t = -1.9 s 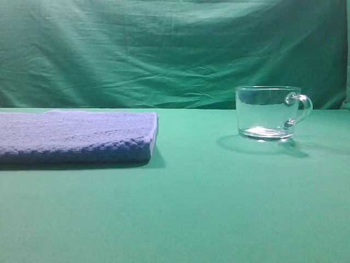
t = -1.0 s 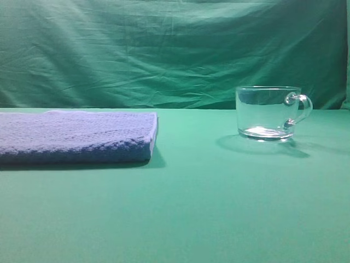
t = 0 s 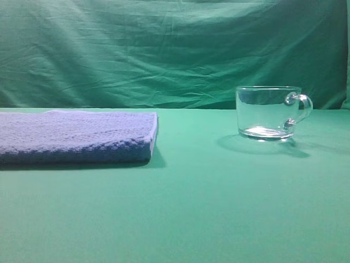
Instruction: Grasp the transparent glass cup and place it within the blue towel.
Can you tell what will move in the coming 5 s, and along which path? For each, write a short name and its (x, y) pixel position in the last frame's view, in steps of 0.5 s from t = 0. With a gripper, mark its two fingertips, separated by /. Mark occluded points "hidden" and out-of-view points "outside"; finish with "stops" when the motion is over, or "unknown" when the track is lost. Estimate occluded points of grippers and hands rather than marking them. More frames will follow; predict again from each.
transparent glass cup: (272, 113) (272, 113) (272, 113) (272, 113) (272, 113) (262, 105) (239, 86) (217, 67) (175, 65) (105, 88) (65, 104)
black robot gripper: outside outside outside outside outside (272, 85)/(315, 85) (253, 71)/(283, 72) (234, 58)/(251, 59) (195, 60)/(206, 61) (128, 85)/(141, 84) (88, 99)/(111, 94)

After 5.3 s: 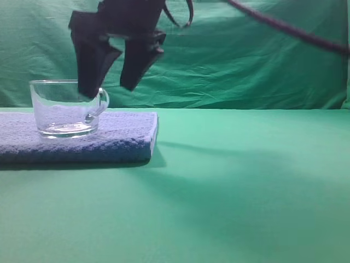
black robot gripper: (88, 97)/(128, 89) (139, 13)/(182, 0) outside outside outside outside outside outside outside outside outside

